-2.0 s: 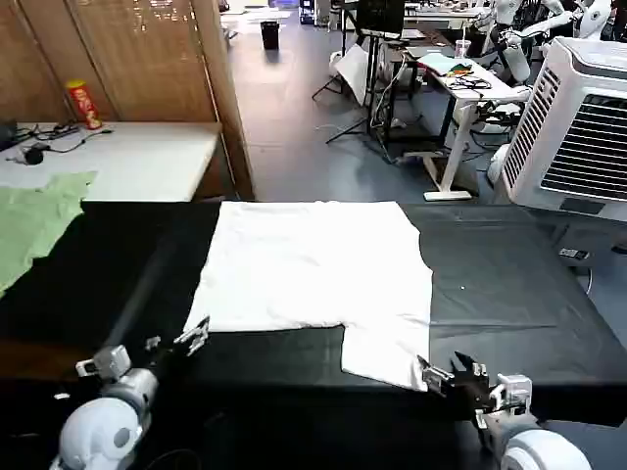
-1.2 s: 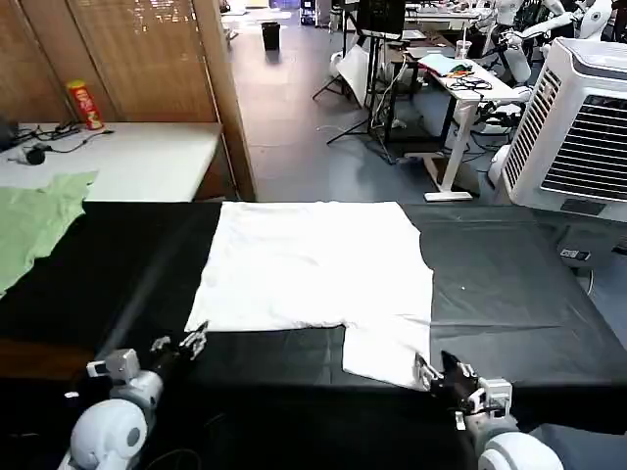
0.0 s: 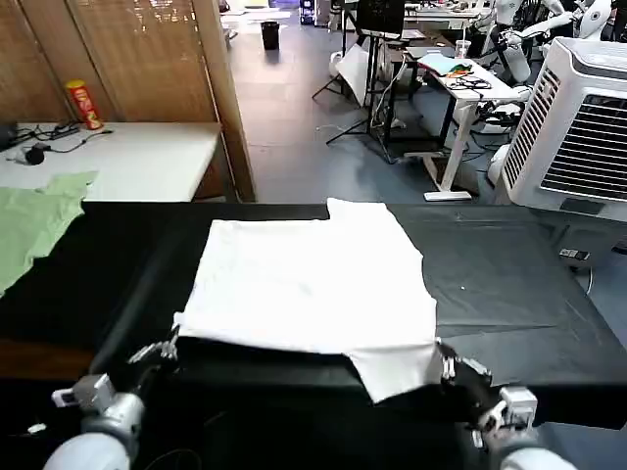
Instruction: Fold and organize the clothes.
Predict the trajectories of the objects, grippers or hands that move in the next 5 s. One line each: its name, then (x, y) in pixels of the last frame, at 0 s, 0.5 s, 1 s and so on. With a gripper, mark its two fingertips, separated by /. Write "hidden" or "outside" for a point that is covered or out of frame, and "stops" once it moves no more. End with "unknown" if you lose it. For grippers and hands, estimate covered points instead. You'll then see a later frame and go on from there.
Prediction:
white T-shirt: (318, 291) (317, 279) (315, 268) (314, 264) (314, 264) (313, 272) (311, 288) (307, 299) stops
left gripper: (179, 327)/(175, 326) (186, 306)/(179, 305) (192, 285)/(184, 284) (192, 285)/(184, 283) (188, 297)/(182, 296) (181, 315)/(176, 315) (173, 340)/(160, 339) (173, 365)/(122, 363) (183, 278)/(135, 280) (197, 265)/(159, 265) (211, 251)/(182, 251)
right gripper: (436, 342)/(441, 342) (425, 315)/(436, 313) (414, 288)/(431, 285) (411, 288)/(426, 286) (412, 307)/(422, 307) (418, 328)/(424, 329) (425, 353)/(436, 352) (415, 378)/(448, 370) (416, 273)/(455, 267) (393, 255)/(416, 245) (369, 237)/(378, 224)

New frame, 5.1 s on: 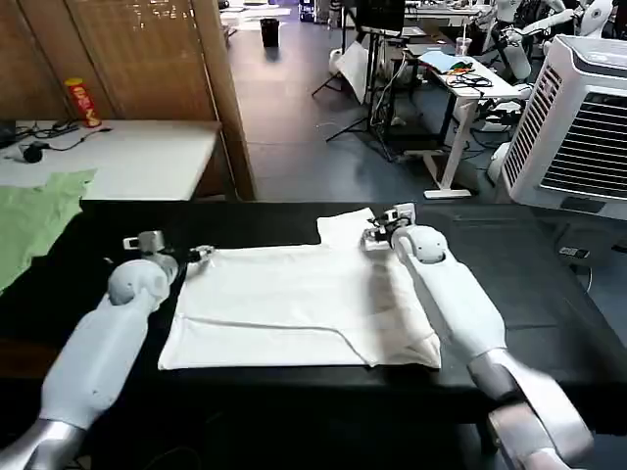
white T-shirt: (307, 299) (306, 298) (305, 297) (297, 303) (297, 308) (298, 314) (299, 320) (299, 320) (299, 318) (297, 314) (295, 314)
left gripper: (214, 249)/(187, 248) (204, 252)/(198, 250) (194, 247)/(190, 245) (182, 255)/(178, 252) (185, 271)/(168, 269) (189, 288)/(158, 287) (192, 305)/(148, 305) (195, 294)/(169, 293) (185, 297)/(180, 295) (179, 290)/(168, 288) (183, 287)/(155, 289)
right gripper: (364, 233)/(370, 219) (370, 231)/(374, 223) (377, 225)/(381, 220) (405, 246)/(409, 241) (403, 259)/(417, 253) (402, 273)/(425, 264) (401, 287)/(433, 276) (393, 270)/(416, 264) (394, 273)/(402, 268) (398, 270)/(410, 269) (393, 271)/(420, 268)

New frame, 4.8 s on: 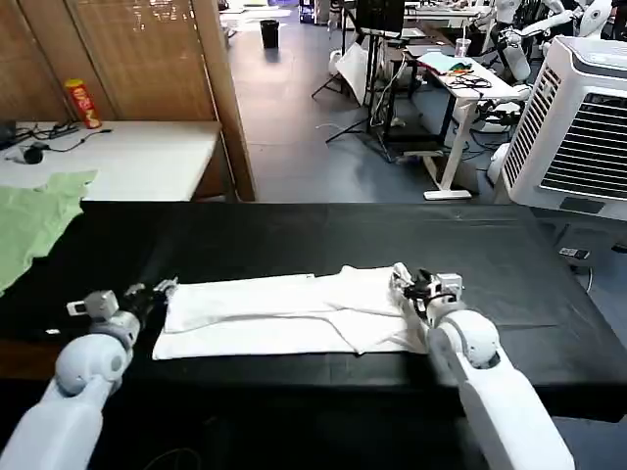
white T-shirt: (295, 314) (295, 314) (274, 313) (254, 312) (258, 310) (269, 308) stops
left gripper: (177, 279)/(156, 277) (192, 299)/(154, 306) (164, 303)/(141, 308) (137, 308)/(129, 309) (187, 299)/(180, 299) (257, 287)/(247, 285) (303, 285)/(290, 283) (310, 281)/(281, 282) (255, 278)/(220, 287) (235, 287)/(202, 300) (222, 299)/(211, 303)
right gripper: (393, 270)/(416, 269) (393, 271)/(425, 266) (395, 267)/(428, 262) (396, 262)/(431, 258) (401, 267)/(437, 264) (406, 274)/(442, 271) (403, 278)/(440, 275) (384, 283)/(419, 277) stops

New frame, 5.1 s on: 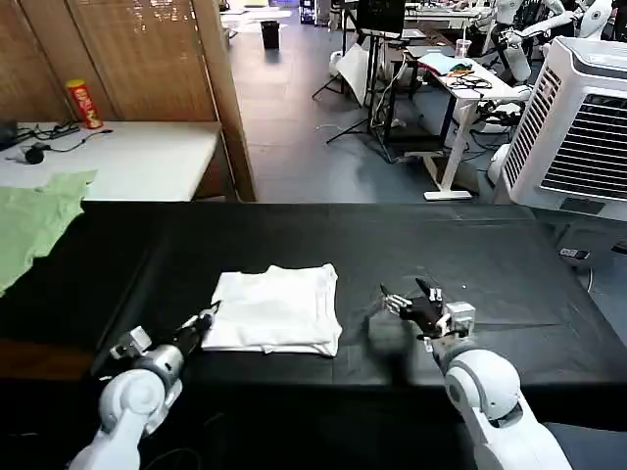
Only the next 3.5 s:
white T-shirt: (273, 309) (231, 305) (141, 279) (198, 288) (240, 306) (245, 306) (270, 300) (295, 295)
left gripper: (219, 302)/(214, 304) (175, 291)/(171, 290) (124, 245)/(119, 243) (240, 267)/(224, 262) (295, 276)/(257, 267) (268, 278)/(225, 269) (243, 282)/(190, 282) (226, 284)/(173, 288)
right gripper: (381, 285)/(416, 279) (385, 286)/(420, 279) (376, 284)/(411, 278) (367, 297)/(401, 291) (330, 307)/(362, 301) (294, 299)/(317, 296) (329, 289)/(338, 289) (366, 281)/(393, 274)

